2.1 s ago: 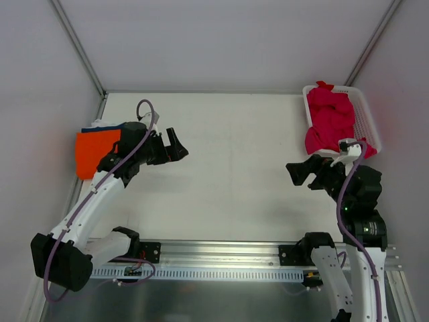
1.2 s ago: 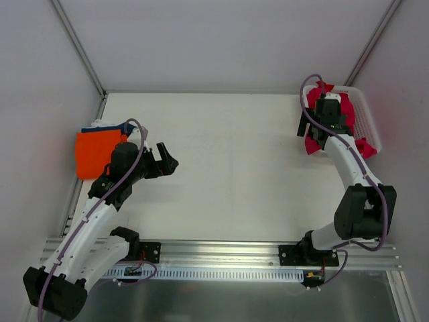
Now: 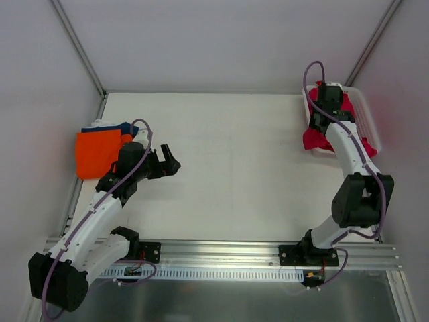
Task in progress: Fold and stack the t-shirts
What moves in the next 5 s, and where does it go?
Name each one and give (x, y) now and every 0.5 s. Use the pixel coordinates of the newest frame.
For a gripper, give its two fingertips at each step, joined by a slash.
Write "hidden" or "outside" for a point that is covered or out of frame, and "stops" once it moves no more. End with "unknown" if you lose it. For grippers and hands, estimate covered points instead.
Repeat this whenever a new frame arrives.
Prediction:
crimson pink t-shirt: (330, 123) (302, 112) (253, 112) (228, 123) (235, 157) (243, 164) stops
robot's left gripper: (159, 167)/(179, 164) (163, 171)/(183, 168) (164, 172)/(184, 168) (165, 175)/(184, 170) (168, 179)/(186, 175) (198, 198)/(216, 197) (191, 193)/(211, 191) (198, 189)/(217, 187) (204, 190)/(205, 190) stops
robot's right gripper: (319, 124)/(319, 124) (296, 61)/(296, 61) (257, 42)/(257, 42) (245, 63)/(245, 63) (285, 137)/(285, 137) (294, 161)/(317, 166) (295, 168)/(318, 173) (288, 192)/(305, 196) (292, 194)/(292, 194) (285, 192)/(303, 195) (290, 195)/(291, 195)

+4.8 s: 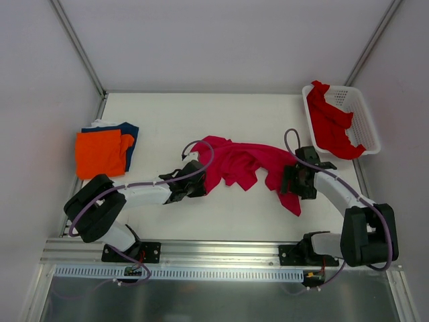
crimson pink t-shirt: (244, 165) (242, 163) (241, 161) (241, 155) (257, 167) (244, 186) (232, 178) (228, 169) (228, 168) (226, 168) (222, 167)
robot's left gripper: (204, 190)/(205, 190) (200, 191)/(200, 191) (175, 140)/(176, 140) (122, 112)/(122, 112) (102, 124)/(102, 125) (140, 130)/(140, 130) (159, 136)/(160, 136) (155, 94)/(175, 90) (177, 116)/(177, 116) (186, 148)/(186, 148) (174, 151)/(175, 150)
robot's right gripper: (283, 194)/(301, 197) (293, 191)/(293, 191) (320, 138)/(320, 138) (369, 113)/(369, 113) (411, 120)/(411, 120) (342, 103)/(342, 103) (292, 114)/(292, 114) (280, 96)/(301, 99) (291, 113)/(291, 113) (288, 145)/(288, 145) (292, 150)/(292, 150)

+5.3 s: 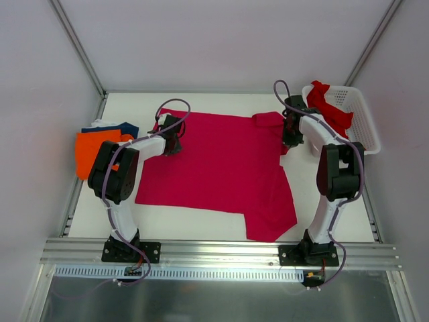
robot's left gripper: (173, 151)/(174, 151) (173, 151)/(174, 151) (172, 152)/(172, 152) (171, 152)/(171, 151) (160, 145)/(180, 139) (171, 138)/(172, 138) (179, 152)/(182, 151) (165, 159)/(187, 154) (157, 155)/(180, 149) (152, 143)/(175, 136) (148, 120)/(167, 111)
robot's right gripper: (289, 147)/(289, 147) (286, 150)/(286, 150) (300, 141)/(300, 141) (305, 126)/(305, 126) (290, 120)/(307, 122) (291, 141)/(291, 141) (289, 145)/(289, 145) (292, 141)/(292, 141) (294, 133)/(294, 133) (295, 135)/(295, 135) (289, 116)/(295, 118)

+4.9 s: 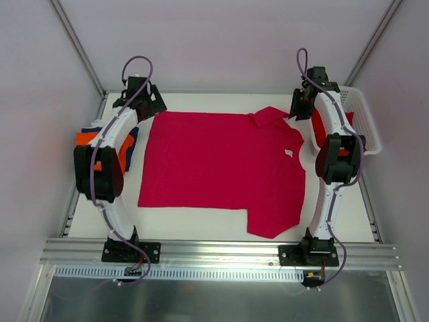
robot's left gripper: (143, 118)/(163, 109) (151, 113)/(170, 106) (149, 111)/(168, 105) (148, 114)/(166, 108) (154, 113)/(169, 107) (154, 113)/(168, 107) (153, 112)/(166, 107) (155, 111)/(165, 106) (160, 108)/(161, 108) (157, 113)/(157, 113) (152, 108)/(152, 108)
robot's right gripper: (290, 118)/(296, 120) (284, 121)/(290, 123) (281, 128)/(286, 129) (282, 129)/(287, 130) (282, 123)/(288, 125) (283, 115)/(289, 117) (282, 115)/(288, 117) (284, 111)/(285, 112) (283, 111)/(283, 111) (282, 114)/(282, 114) (288, 113)/(288, 113)

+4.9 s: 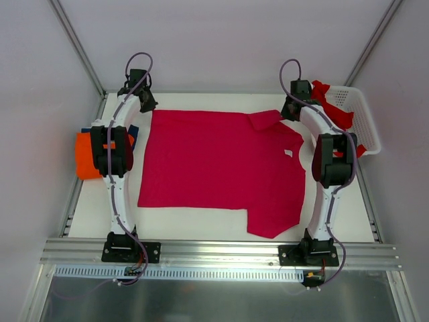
crimson pink t-shirt: (227, 165) (227, 170) (227, 174) (227, 175) (227, 176) (227, 176) (227, 176) (228, 177) (228, 177) stops
robot's left gripper: (152, 109)/(152, 108) (155, 124)/(155, 124) (148, 126)/(149, 125) (149, 134)/(149, 134) (145, 143)/(153, 140) (146, 143)/(167, 137) (165, 136)/(167, 135) (166, 135)/(166, 135) (164, 138)/(165, 138) stops
robot's right gripper: (286, 117)/(286, 117) (289, 121)/(289, 121) (288, 135)/(288, 135) (288, 155)/(288, 155) (289, 169)/(289, 169) (287, 172)/(308, 174) (286, 153)/(286, 153) (285, 137)/(285, 137) (290, 140)/(290, 140) (306, 154)/(306, 154) (304, 157)/(304, 157)

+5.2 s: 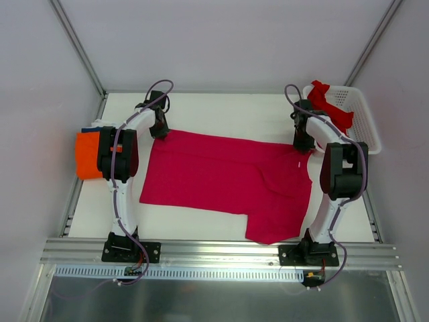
crimson pink t-shirt: (231, 179) (231, 179) (231, 178) (231, 175) (231, 174) (231, 174) (231, 170) (232, 162) stops
robot's left gripper: (163, 139)/(163, 139) (163, 139)/(163, 139) (164, 137)/(164, 137) (163, 135)/(163, 135) (163, 134)/(163, 134) (163, 134)/(163, 134) (163, 134)/(163, 134) (159, 133)/(159, 133) (157, 133)/(158, 132) (158, 102)/(181, 96) (145, 176)/(168, 170)
robot's right gripper: (304, 154)/(304, 154) (301, 151)/(301, 151) (296, 148)/(296, 148) (290, 129)/(290, 129) (291, 136)/(291, 136) (288, 150)/(288, 150) (282, 142)/(282, 142) (279, 130)/(279, 130) (280, 130)/(281, 130) (289, 102)/(306, 106) (291, 175)/(309, 180)

